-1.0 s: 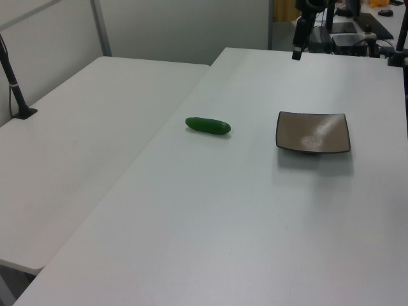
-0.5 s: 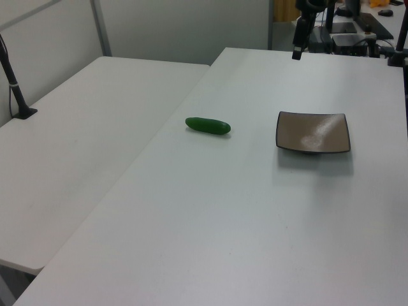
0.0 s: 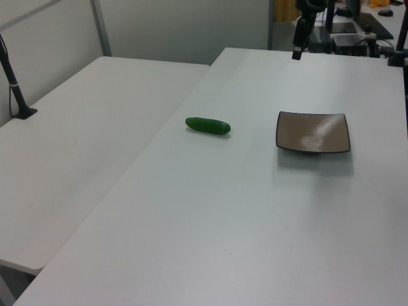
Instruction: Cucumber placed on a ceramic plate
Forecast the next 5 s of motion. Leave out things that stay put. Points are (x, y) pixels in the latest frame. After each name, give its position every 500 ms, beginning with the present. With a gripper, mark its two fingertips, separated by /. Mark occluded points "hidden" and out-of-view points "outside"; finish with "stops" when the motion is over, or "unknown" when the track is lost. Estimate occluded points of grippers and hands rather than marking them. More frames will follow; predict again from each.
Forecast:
green cucumber: (208, 126) (208, 126) (208, 126) (208, 126) (208, 126) (208, 126) (208, 126) (208, 126) (208, 126) (208, 126) (206, 105)
gripper: (303, 48)/(296, 59) (306, 50)/(300, 62) (285, 47)/(277, 57) (256, 49)/(244, 58) (229, 70)/(216, 79) (216, 93)/(204, 104) (213, 109)/(203, 121) (214, 118)/(204, 130) (211, 123)/(206, 131) (210, 124)/(206, 131) (207, 104)/(202, 110)

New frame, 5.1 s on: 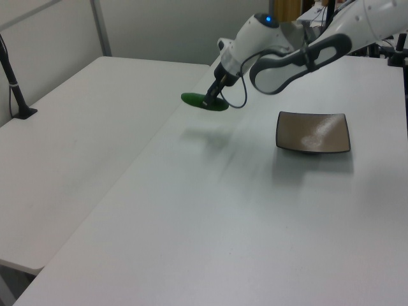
green cucumber: (205, 101) (228, 80) (264, 78) (300, 90) (307, 115) (313, 129) (316, 136) stops
gripper: (208, 100)/(203, 106) (231, 78)/(226, 84) (269, 73)/(265, 79) (301, 90)/(300, 96) (306, 115)/(306, 122) (314, 128)/(313, 134) (317, 120)/(315, 135) (314, 91)/(312, 104) (316, 50)/(310, 61) (320, 43)/(311, 54) (301, 44)/(294, 55)

